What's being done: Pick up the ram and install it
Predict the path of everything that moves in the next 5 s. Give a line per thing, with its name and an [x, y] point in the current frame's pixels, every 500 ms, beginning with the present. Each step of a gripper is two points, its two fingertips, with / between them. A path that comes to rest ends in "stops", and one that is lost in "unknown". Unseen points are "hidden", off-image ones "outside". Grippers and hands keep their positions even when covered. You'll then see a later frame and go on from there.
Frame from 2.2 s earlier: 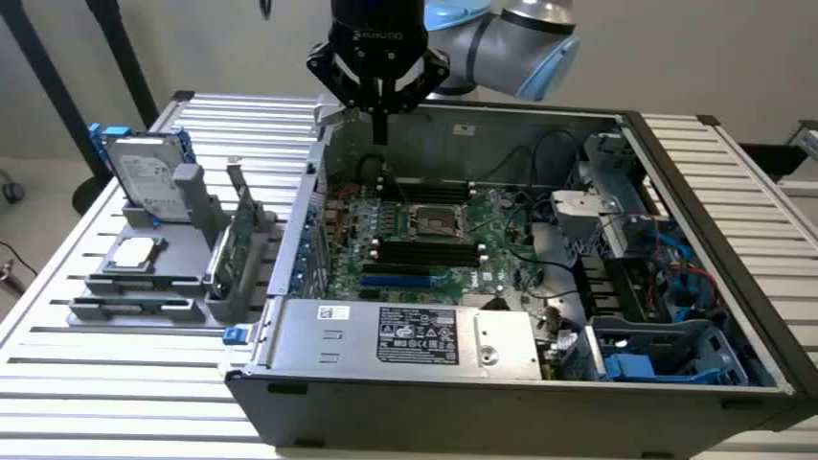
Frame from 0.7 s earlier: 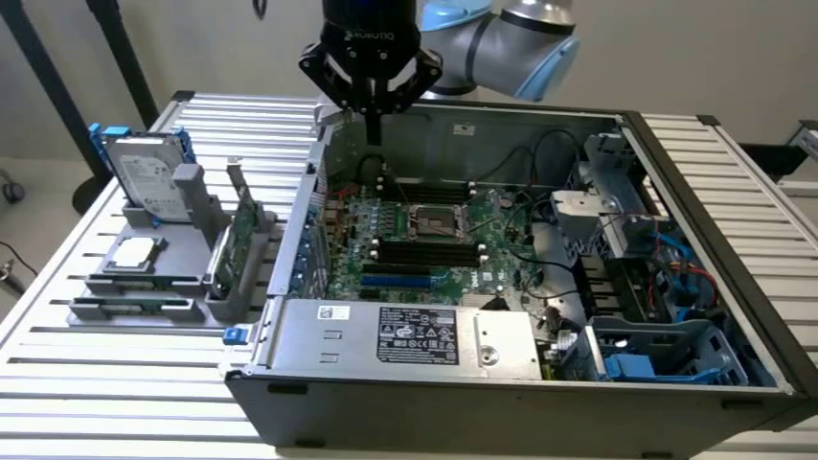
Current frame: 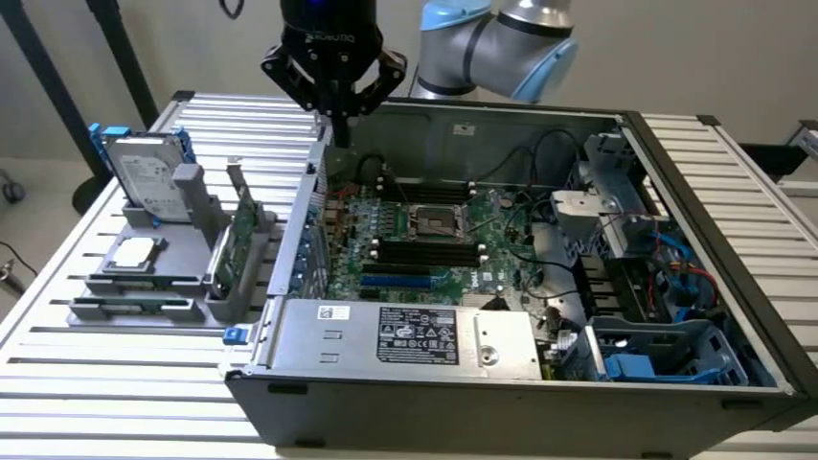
gripper: [347, 142]/[346, 142] [325, 144]/[324, 144] [302, 146]/[302, 146] [280, 148]/[280, 148] [258, 151]/[258, 151] [236, 153]/[236, 153] [214, 155]/[214, 155] [193, 158]/[192, 158] [171, 160]/[170, 160] [150, 163]/[149, 163] [128, 167]/[127, 167]

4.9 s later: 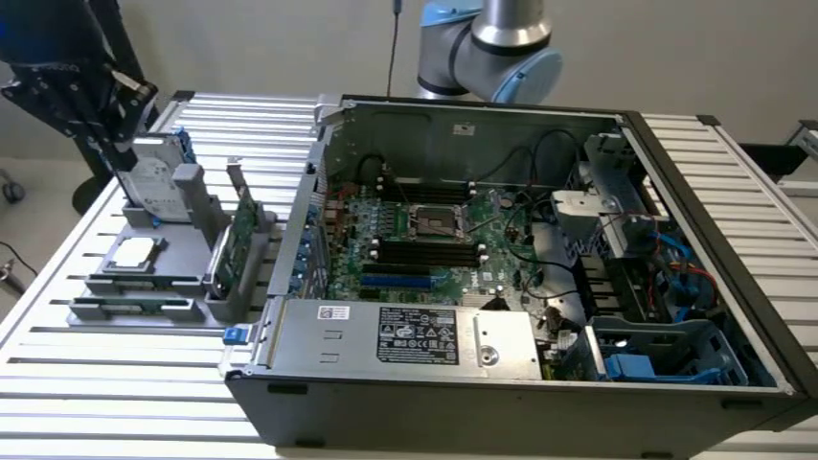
gripper: [132, 166]/[131, 166] [115, 169]/[114, 169] [109, 175]/[109, 175] [105, 181]/[104, 181] [101, 187]/[100, 187] [100, 189]/[100, 189] [100, 191]/[99, 191] [96, 196]/[95, 196] stops

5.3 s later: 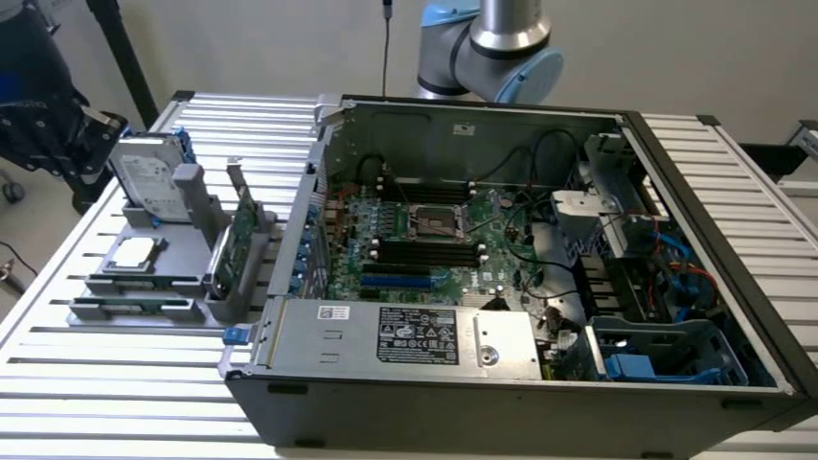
gripper: [96, 196]/[95, 196] [94, 201]/[94, 201] [91, 211]/[90, 211] [91, 213]/[90, 213] [91, 215]/[91, 215] [92, 218]/[91, 218] [92, 220]/[91, 220] [93, 222]/[92, 222] [93, 224]/[93, 224] stops

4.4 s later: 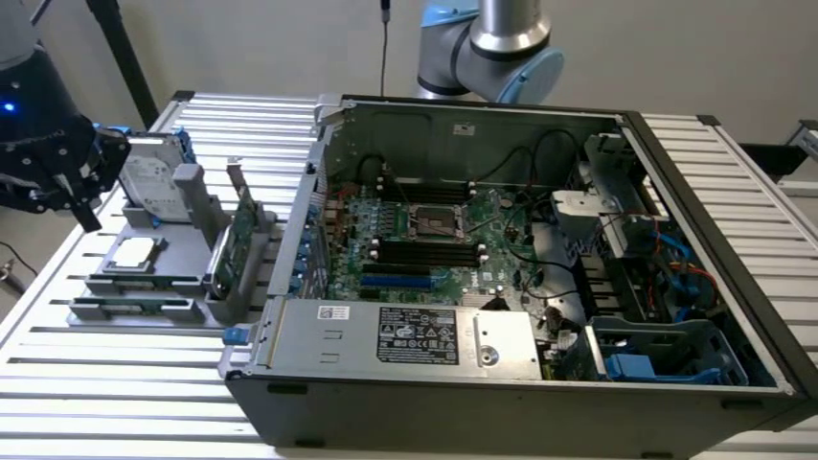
gripper: [94, 226]/[93, 226] [95, 228]/[94, 228] [95, 230]/[95, 230] [96, 232]/[96, 233] [97, 234]/[97, 235] [98, 236]/[98, 237] [99, 238]/[99, 239] [100, 240]/[100, 240] [100, 241]/[100, 241] [93, 241]/[93, 242] [89, 242]/[89, 242]

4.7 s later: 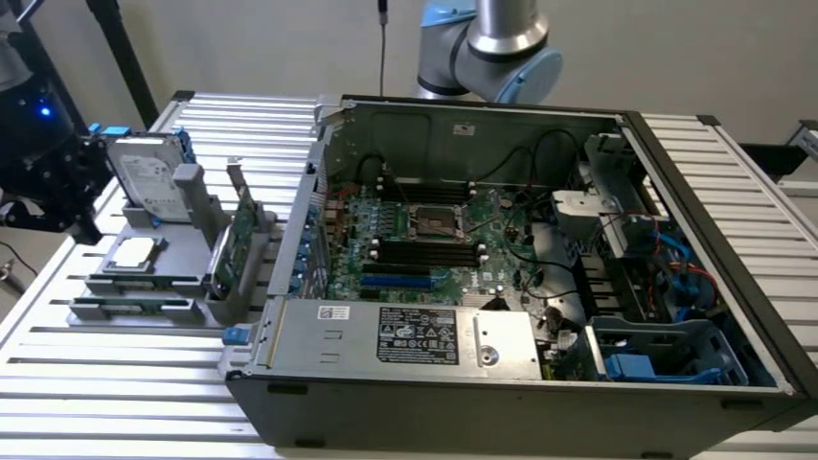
gripper: [91, 242]/[91, 242] [87, 243]/[87, 243] [86, 246]/[85, 246] [90, 245]/[81, 255] [96, 245]/[77, 268] [99, 251]/[78, 278] [105, 257]/[86, 284] [111, 263]/[92, 290] [115, 268]/[96, 295] [118, 273]/[100, 300] [121, 278]/[104, 305]

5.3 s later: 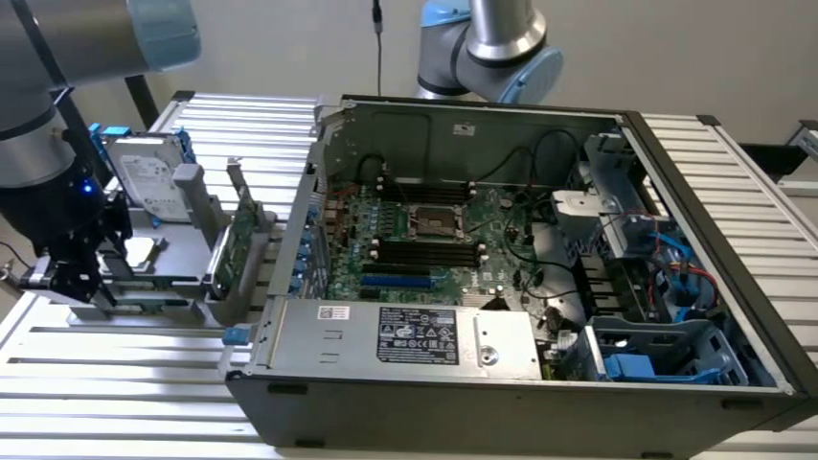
gripper: [123, 281]/[106, 308] [128, 286]/[112, 312] [132, 290]/[117, 316] [136, 293]/[121, 320] [140, 294]/[125, 320] [141, 294]/[126, 320] [141, 294]/[128, 319] [139, 300]/[131, 315] stops

